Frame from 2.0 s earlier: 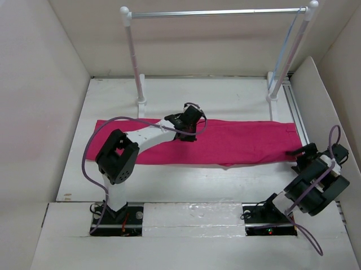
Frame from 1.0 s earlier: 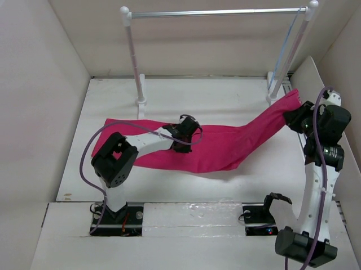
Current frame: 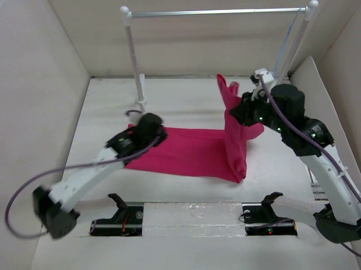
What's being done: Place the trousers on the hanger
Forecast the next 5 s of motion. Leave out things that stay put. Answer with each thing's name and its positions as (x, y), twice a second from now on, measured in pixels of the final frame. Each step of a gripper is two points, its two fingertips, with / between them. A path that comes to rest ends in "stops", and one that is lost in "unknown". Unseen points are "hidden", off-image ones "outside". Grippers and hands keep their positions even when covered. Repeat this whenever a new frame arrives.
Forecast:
pink trousers: (200, 147) (181, 148) (173, 152) (168, 154) (168, 154) (168, 154) (168, 154) (168, 154) (168, 154) (165, 152) (163, 150)
robot's left gripper: (166, 134)/(167, 133) (113, 109)/(114, 107) (132, 129)/(135, 126) (127, 130)/(136, 124) (120, 151)/(130, 144) (128, 160)/(139, 152) (123, 145)/(132, 137) (119, 145)/(127, 139) (113, 149)/(121, 142) (115, 147)/(116, 146) (115, 122)/(116, 121)
robot's right gripper: (231, 110)/(233, 109) (152, 122)/(154, 120) (171, 149)/(171, 149) (190, 175)/(195, 171) (193, 182)/(199, 178) (193, 181)/(199, 177) (194, 179)/(200, 176) (194, 178)/(200, 174) (194, 178)/(200, 174) (196, 175)/(202, 171) (200, 170)/(205, 167)

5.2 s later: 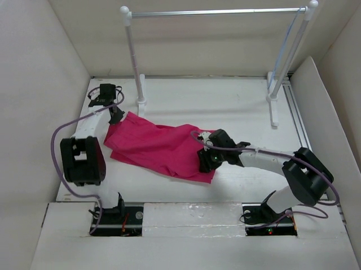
robot's left gripper: (117, 121)/(118, 120) (105, 117)/(115, 108) (123, 119)/(133, 113) (127, 121)/(129, 120) (115, 109)/(116, 108) (111, 125)/(115, 123) (120, 123)/(133, 115) (129, 160)/(138, 148) (136, 116)/(137, 115) (165, 93)/(173, 91) (158, 118)/(168, 117)
robot's right gripper: (200, 170)/(205, 166) (204, 171)/(210, 167) (202, 173)/(208, 169) (202, 174)/(208, 170) (205, 174)/(211, 170) (213, 173)/(219, 169) (211, 168)/(211, 168) (215, 166)/(215, 166) (238, 78)/(251, 74) (275, 50)/(291, 53) (277, 64)/(277, 64)

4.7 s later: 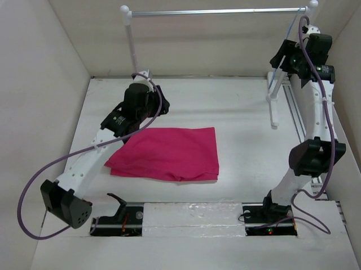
pink trousers: (164, 154) (164, 154) (164, 154) (164, 154) (164, 154) (164, 154) (164, 154) (164, 154) (164, 154) (168, 154) (183, 153)
light blue wire hanger: (284, 51) (283, 47) (277, 60) (256, 103) (248, 120) (248, 127) (235, 144) (223, 160) (221, 158) (217, 157) (207, 155)
robot's left gripper: (160, 105)/(169, 104) (159, 114)/(172, 112) (209, 85)/(226, 86) (236, 102)/(251, 103) (240, 103)/(248, 102) (241, 110)/(245, 110) (222, 140)/(223, 140) (215, 148)/(217, 147) (213, 147)/(215, 146) (208, 147)/(209, 146) (191, 143)/(193, 143)
robot's right gripper: (272, 61)/(284, 64) (278, 59)/(278, 59) (272, 81)/(272, 81) (252, 122)/(252, 122) (244, 133)/(244, 133) (248, 138)/(248, 138) (242, 150)/(251, 147) (227, 158)/(227, 158) (212, 158)/(218, 158) (212, 158)/(212, 158) (236, 152)/(236, 152)

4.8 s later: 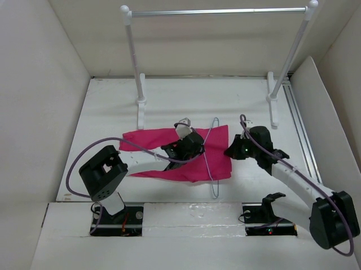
pink trousers: (177, 154) (196, 153) (200, 152) (200, 151) (202, 140) (209, 132) (208, 132) (218, 123) (238, 102) (255, 83) (257, 80)
light blue wire hanger: (212, 156) (196, 153) (194, 153) (195, 150) (200, 130) (203, 116) (204, 112) (219, 97) (246, 72) (271, 48) (272, 47)
robot's left gripper: (201, 146)/(202, 145) (184, 142)/(185, 142) (186, 141)/(188, 141) (191, 139)/(192, 138) (193, 125)/(194, 124) (197, 96)/(199, 95) (199, 101)/(201, 101) (186, 76)/(208, 73) (156, 106)/(180, 104) (149, 135)/(171, 131) (153, 137)/(175, 133)
robot's right gripper: (226, 152)/(226, 152) (248, 152)/(248, 152) (248, 152)/(248, 152) (245, 154)/(245, 154) (230, 131)/(240, 128) (190, 137)/(198, 132) (187, 131)/(187, 131) (195, 112)/(195, 112) (235, 56)/(235, 56) (256, 51)/(256, 51) (262, 51)/(266, 57)

